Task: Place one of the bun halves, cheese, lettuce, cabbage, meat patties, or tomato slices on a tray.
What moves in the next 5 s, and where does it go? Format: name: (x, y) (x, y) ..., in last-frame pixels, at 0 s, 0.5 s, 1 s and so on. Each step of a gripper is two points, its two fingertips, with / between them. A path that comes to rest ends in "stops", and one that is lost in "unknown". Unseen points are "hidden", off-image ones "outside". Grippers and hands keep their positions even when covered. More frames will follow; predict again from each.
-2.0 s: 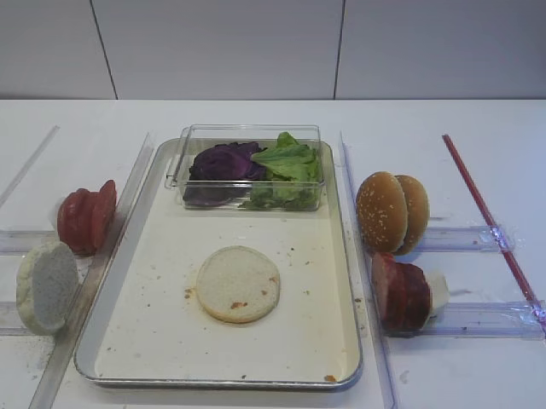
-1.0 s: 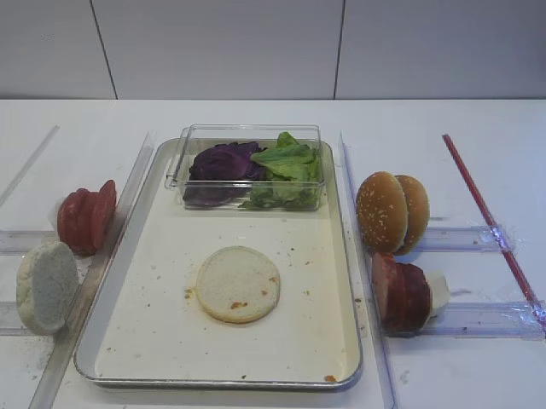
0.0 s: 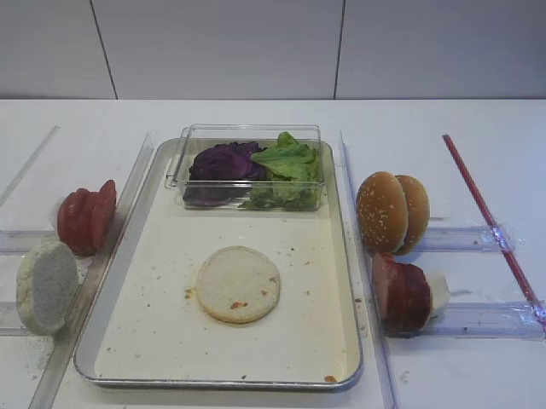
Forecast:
robot's right gripper: outside outside outside (325, 40)/(351, 23) (310, 91)/(326, 71) (300, 113)/(309, 89) (284, 145)/(289, 122) (282, 157)/(286, 135) (283, 167)/(287, 144) (284, 170)/(288, 146) (285, 180)/(289, 158)

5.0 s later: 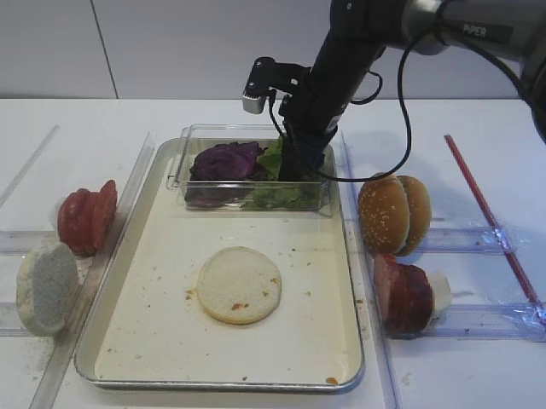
green lettuce leaf: (289, 169) (289, 167) (290, 166) (289, 166) (288, 168) (288, 168) (288, 167) (288, 162) (289, 147) (282, 144) (274, 140)
robot's right gripper: (285, 180)/(289, 158) (286, 176)/(288, 163) (287, 171)/(287, 168) (287, 169)/(289, 159) (283, 171)/(288, 149) (285, 179)/(288, 159) (289, 177)/(290, 171) (289, 164)/(289, 161) (286, 127)/(286, 124) (293, 78)/(294, 76) (281, 107)/(282, 104)

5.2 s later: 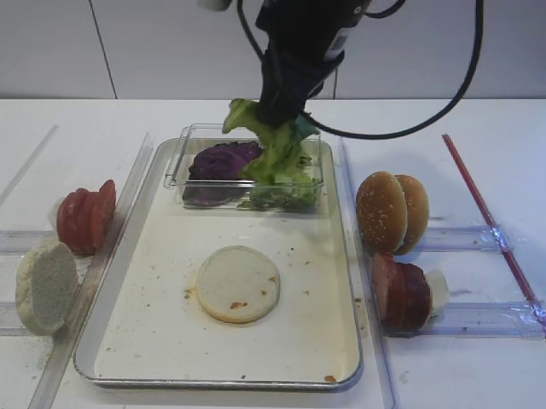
green lettuce leaf: (272, 139) (249, 191) (238, 216) (227, 241) (232, 262) (238, 283) stops
robot's right gripper: (261, 128)/(262, 125) (233, 192)/(234, 189) (215, 207)/(216, 204) (220, 227)/(221, 223) (222, 254)/(224, 250) (232, 270)/(233, 263) (221, 264)/(229, 239) (209, 255)/(223, 226) (191, 213)/(216, 191) (227, 201)/(264, 189) (240, 177)/(278, 168)

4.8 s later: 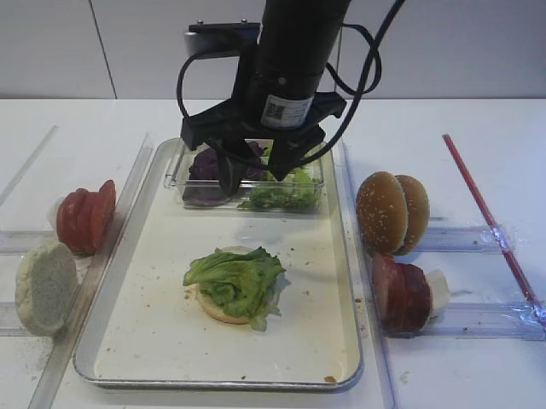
robot's right gripper: (229, 192)/(268, 181) (291, 141)/(327, 137) (407, 110)/(443, 105) (490, 98)/(528, 97) (516, 101)/outside outside outside outside stops

